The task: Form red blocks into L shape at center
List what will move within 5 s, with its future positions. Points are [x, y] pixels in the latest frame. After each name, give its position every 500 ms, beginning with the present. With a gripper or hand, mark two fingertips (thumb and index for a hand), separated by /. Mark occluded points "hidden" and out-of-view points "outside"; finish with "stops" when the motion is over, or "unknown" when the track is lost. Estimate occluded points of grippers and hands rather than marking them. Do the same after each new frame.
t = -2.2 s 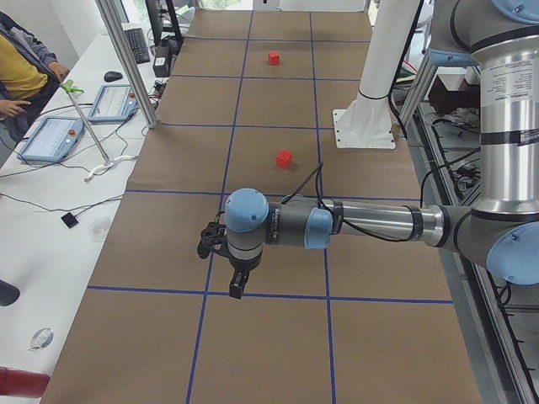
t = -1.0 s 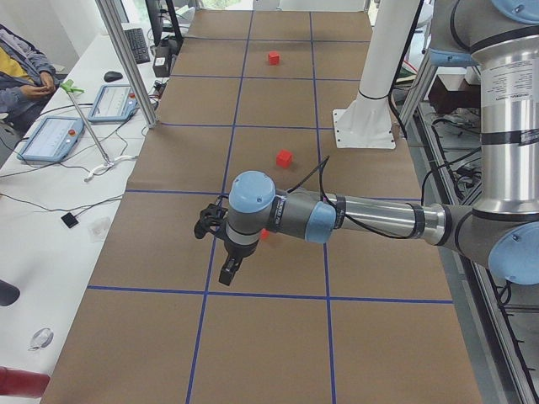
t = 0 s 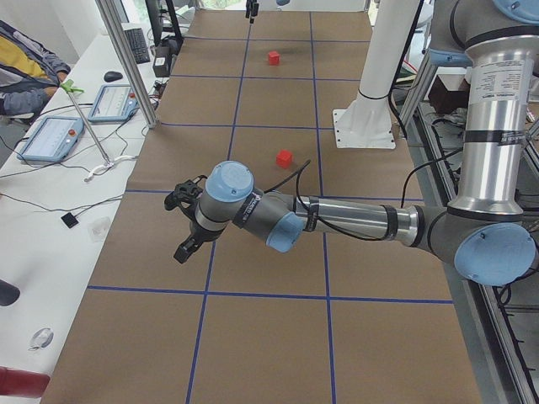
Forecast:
red cube: [274, 58] [274, 58] [274, 58] [271, 59] [267, 60] [263, 62] [260, 90] [266, 108] [271, 121] stops
robot's right gripper: [252, 29]/[248, 24] [262, 49]/[258, 43] [270, 56]/[267, 50] [273, 61]/[270, 54] [273, 62]/[271, 58] [258, 69]/[258, 64] [258, 95]/[259, 89] [265, 118]/[267, 111] [270, 126]/[272, 119] [270, 127]/[271, 119] [267, 125]/[269, 113]

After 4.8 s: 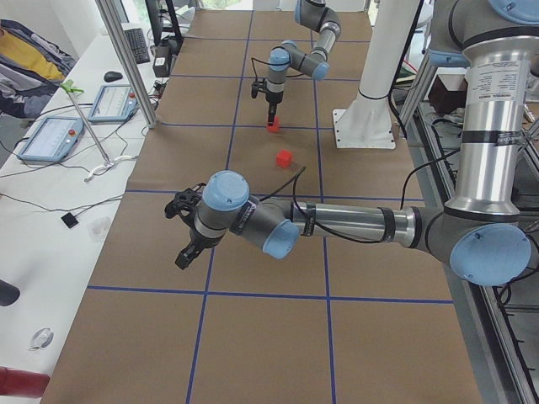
red cube: hidden hidden hidden hidden [264, 231] [264, 231] [264, 231] [264, 231] [254, 208] [242, 182] [237, 155]
robot's left gripper: [185, 264]/[208, 242] [185, 256]/[207, 234] [205, 232]/[220, 210] [233, 233]/[246, 212] [248, 236]/[261, 218] [256, 234]/[270, 216] [255, 235]/[269, 218] [256, 239]/[269, 223] [257, 236]/[266, 225] [243, 207]/[250, 198] [230, 156]/[236, 148]
robot's right gripper: [269, 127]/[271, 116] [251, 110]/[254, 99] [229, 63]/[231, 54] [232, 33]/[231, 25] [235, 28]/[234, 20] [236, 28]/[234, 20] [235, 28]/[234, 20] [235, 28]/[234, 20] [235, 28]/[234, 20] [238, 29]/[237, 21] [242, 30]/[241, 22]

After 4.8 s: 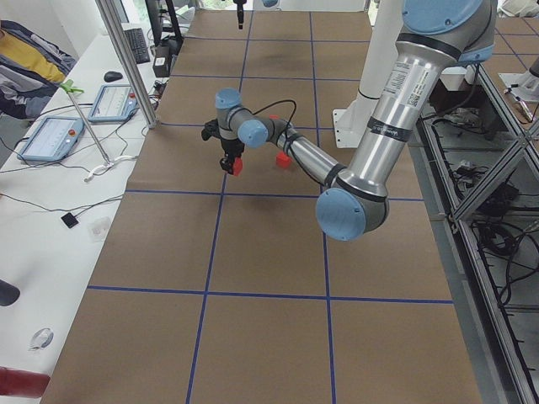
red cube: [235, 166] [241, 138] [248, 117] [256, 113] [259, 115] [261, 117] [262, 118] stops
robot's left gripper: [232, 176]/[238, 167] [238, 136]/[242, 128] [250, 122]/[253, 114] [254, 119]/[257, 112] [258, 122]/[260, 115] [261, 124]/[263, 117] stops

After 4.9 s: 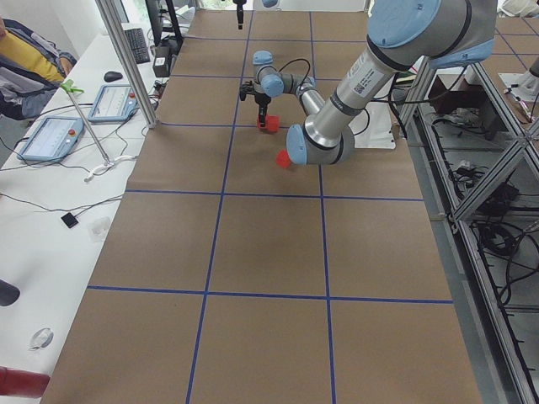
hand on the right: [63, 69]/[67, 75] [35, 45]/[36, 46] [7, 22]/[6, 17] [2, 20]/[0, 15] [3, 23]/[0, 19] stops
robot's left gripper: [263, 127]/[264, 120] [264, 130]/[265, 123] [264, 130]/[265, 123] [264, 130]/[265, 123] [264, 129]/[266, 123] [264, 129]/[266, 122] [264, 129]/[266, 120] [260, 120]/[263, 108] [260, 136]/[267, 123] [270, 147]/[280, 134] [271, 142]/[282, 129]

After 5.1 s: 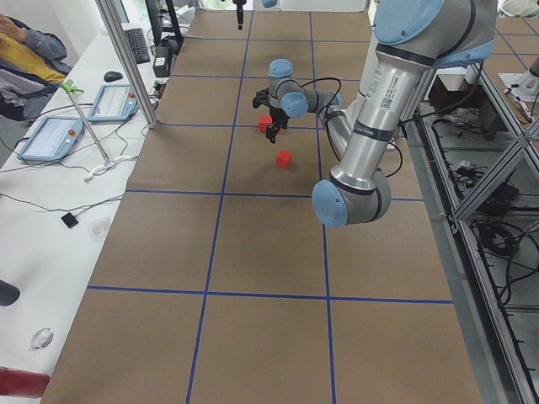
red cube: [284, 158] [284, 158] [284, 158] [284, 158] [284, 158] [284, 158] [284, 158] [284, 158] [286, 154] [289, 149] [274, 148]
robot's left gripper: [272, 143]/[283, 130] [281, 144]/[292, 130] [274, 150]/[285, 137] [272, 154]/[283, 141] [275, 157]/[285, 144] [279, 158]/[289, 145] [280, 162]/[290, 149] [280, 165]/[289, 153] [285, 165]/[292, 155] [290, 157]/[295, 149] [271, 155]/[279, 148]

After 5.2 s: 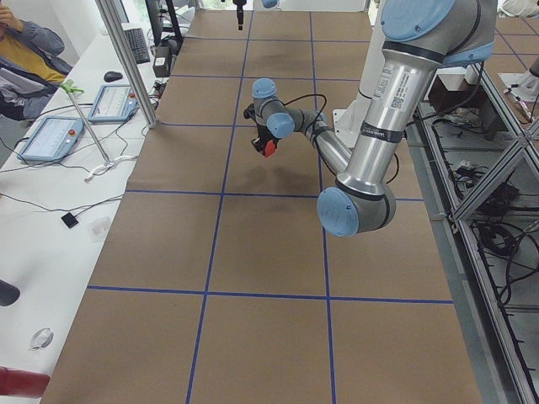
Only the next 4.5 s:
red cube: [268, 148] [262, 145] [256, 142] [256, 136] [258, 132] [260, 129] stops
robot's left gripper: [262, 155]/[273, 149] [256, 154]/[268, 150] [250, 148]/[262, 148] [249, 140]/[261, 140] [255, 134]/[267, 134] stops

